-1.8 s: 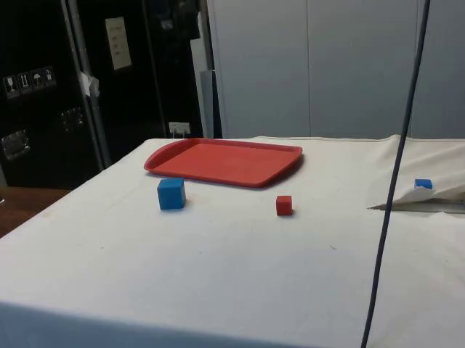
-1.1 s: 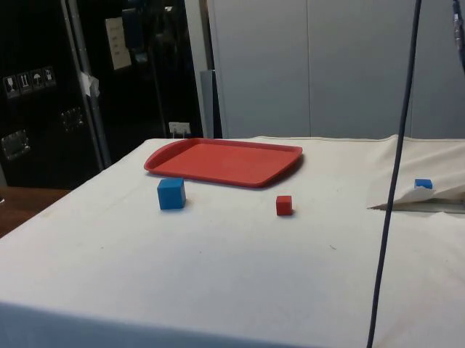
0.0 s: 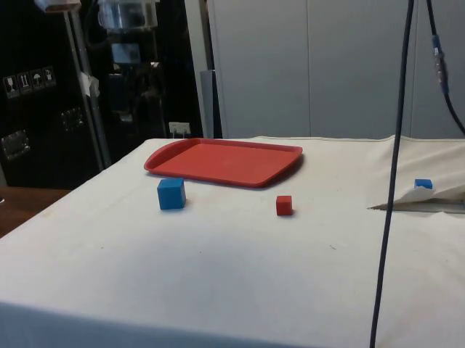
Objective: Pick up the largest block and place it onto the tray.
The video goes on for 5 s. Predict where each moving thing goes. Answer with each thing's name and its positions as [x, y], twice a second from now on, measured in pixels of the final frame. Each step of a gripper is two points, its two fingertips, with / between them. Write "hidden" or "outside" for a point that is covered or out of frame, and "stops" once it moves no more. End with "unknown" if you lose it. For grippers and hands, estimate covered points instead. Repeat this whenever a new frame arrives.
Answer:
large blue cube: [171, 194] [171, 194] [171, 194] [171, 194] [171, 194] [171, 194] [171, 194] [171, 195] [169, 194] [165, 184] [160, 163]
robot gripper: [126, 123]/[151, 116] [145, 136]/[166, 125] [149, 152]/[166, 137] [154, 171]/[167, 153] [160, 186]/[172, 167] [163, 195]/[174, 176] [164, 202]/[174, 182] [166, 202]/[174, 185] [165, 200]/[172, 186] [161, 190]/[168, 177] [156, 168]/[164, 157]

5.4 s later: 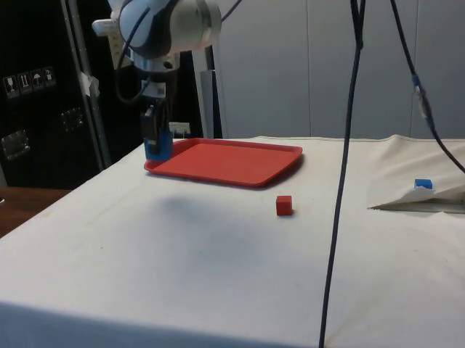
large blue cube: [158, 146] [172, 138] [187, 146] [195, 143] [208, 138] [213, 146] [215, 154] stops
robot gripper: [153, 150]/[162, 141] [167, 142]/[176, 133] [182, 150]/[191, 142] [191, 147]/[199, 139] [204, 141]/[211, 134] [209, 149]/[216, 141] [210, 157]/[218, 148] [206, 151]/[218, 139] [199, 135]/[213, 125] [186, 115]/[198, 109] [173, 107]/[187, 102]

